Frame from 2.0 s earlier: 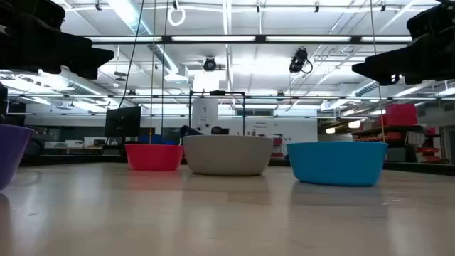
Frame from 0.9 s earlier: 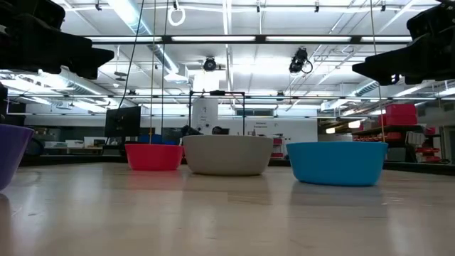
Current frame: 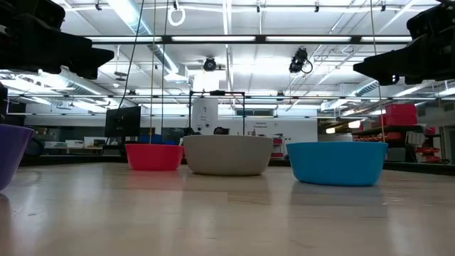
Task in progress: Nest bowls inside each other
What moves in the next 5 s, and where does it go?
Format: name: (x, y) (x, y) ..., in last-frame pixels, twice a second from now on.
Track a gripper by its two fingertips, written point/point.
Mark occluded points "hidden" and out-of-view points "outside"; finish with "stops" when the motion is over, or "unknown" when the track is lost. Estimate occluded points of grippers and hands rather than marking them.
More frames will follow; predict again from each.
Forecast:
robot's left gripper: (113, 58)/(92, 48) (113, 58)/(92, 48) (117, 50)/(98, 34) (117, 48)/(99, 32) (117, 50)/(99, 31) (122, 51)/(110, 36) (124, 57)/(112, 45) stops
robot's right gripper: (364, 65)/(354, 69) (363, 66)/(354, 69) (361, 59)/(354, 66) (353, 73)/(350, 80) (353, 76)/(350, 83) (355, 77)/(351, 84) (345, 82)/(340, 91) (323, 92)/(315, 106) (328, 127)/(324, 132) (330, 132)/(327, 138) (333, 141)/(331, 147)

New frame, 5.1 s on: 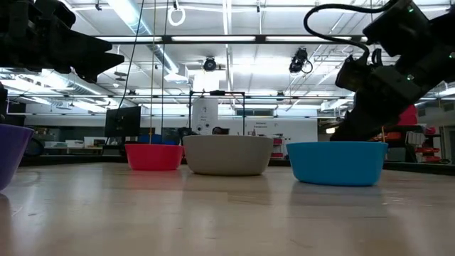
blue bowl: (337, 164) (337, 164) (339, 163) (336, 155) (301, 121) (270, 97) (253, 112) (237, 128) hidden hidden hidden
robot's left gripper: (124, 60)/(112, 48) (124, 61)/(112, 49) (124, 61)/(112, 50) (124, 62)/(112, 51) (124, 63)/(112, 51) (124, 63)/(112, 52) (124, 64)/(112, 53) (123, 67)/(111, 56) (123, 67)/(111, 56) (123, 67)/(111, 56) (124, 71)/(113, 61)
robot's right gripper: (331, 142)/(329, 148) (327, 153)/(325, 158) (326, 154)/(325, 156) (317, 146)/(317, 146) (293, 118)/(293, 118) (267, 91)/(267, 91) (234, 105)/(234, 105) (235, 121)/(235, 121) (234, 119)/(235, 120) (233, 119)/(237, 122) (246, 122)/(252, 122)

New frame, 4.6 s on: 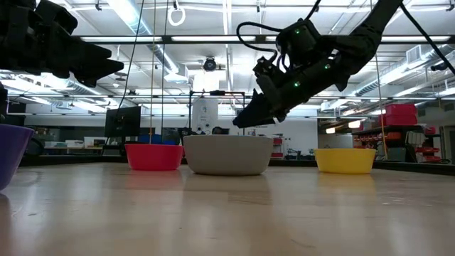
yellow bowl: (345, 161) (345, 161) (345, 161) (345, 161) (345, 161) (345, 161) (344, 161) (331, 153) (310, 128) (286, 103) (255, 105)
robot's right gripper: (236, 123)/(240, 125) (251, 115)/(257, 116) (292, 128)/(297, 130) (310, 135)/(314, 135) (325, 147)/(330, 147) (328, 150)/(332, 150) (333, 157)/(335, 157) (319, 144)/(319, 144) (299, 115)/(299, 115) (282, 82)/(282, 82) (244, 86)/(244, 86)

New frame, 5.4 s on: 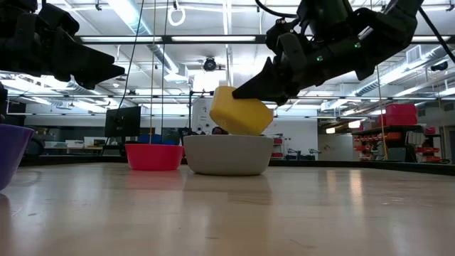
yellow bowl: (240, 112) (243, 118) (244, 121) (243, 121) (240, 119) (238, 124) (235, 134) (235, 145) (234, 146) hidden hidden
robot's right gripper: (234, 96)/(234, 96) (237, 102)/(237, 102) (236, 104)/(236, 104) (241, 111)/(241, 111) (238, 105)/(238, 105) (233, 120)/(233, 120) (232, 120)/(232, 120) (232, 133)/(232, 133) (230, 129)/(230, 133) (210, 103)/(211, 108) (213, 77)/(214, 82)

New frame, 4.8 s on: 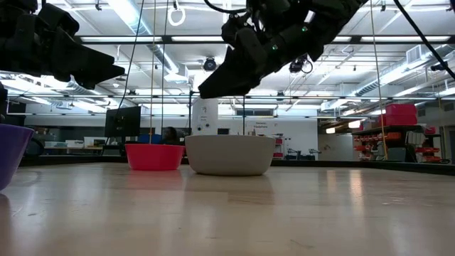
red bowl: (154, 157) (154, 157) (154, 157) (154, 157) (154, 157) (154, 157) (154, 157) (154, 157) (144, 156) (155, 129) (181, 95)
robot's left gripper: (124, 73)/(114, 64) (124, 74)/(115, 64) (125, 76)/(117, 67) (130, 89)/(126, 81) (130, 128)/(126, 122) (139, 137)/(136, 136) (147, 142)/(146, 144) (145, 144)/(144, 146) (142, 146)/(142, 148) (149, 139)/(149, 139) (180, 70)/(180, 70)
robot's right gripper: (203, 88)/(204, 94) (259, 41)/(255, 49) (315, 66)/(310, 70) (339, 72)/(332, 75) (342, 75)/(333, 79) (344, 77)/(333, 82) (343, 80)/(334, 84) stops

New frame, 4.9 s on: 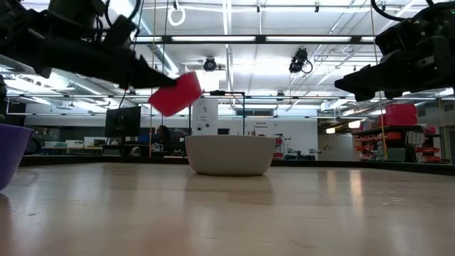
red bowl: (176, 95) (198, 95) (219, 95) (225, 106) (222, 120) (221, 124) (223, 130) (223, 130) (223, 130) (223, 130) (234, 133)
large gray bowl: (230, 155) (230, 155) (230, 155) (230, 155) (230, 155) (230, 155) (230, 155) (230, 155) (230, 155) (230, 155) (241, 155)
robot's left gripper: (177, 82)/(177, 82) (183, 55)/(183, 55) (223, 69)/(223, 69) (220, 92)/(220, 92) (216, 110)/(216, 110) (216, 110)/(215, 109) (222, 92)/(220, 87) (239, 88)/(240, 80) (237, 96)/(239, 88) (233, 110)/(236, 103) (245, 123)/(247, 116)

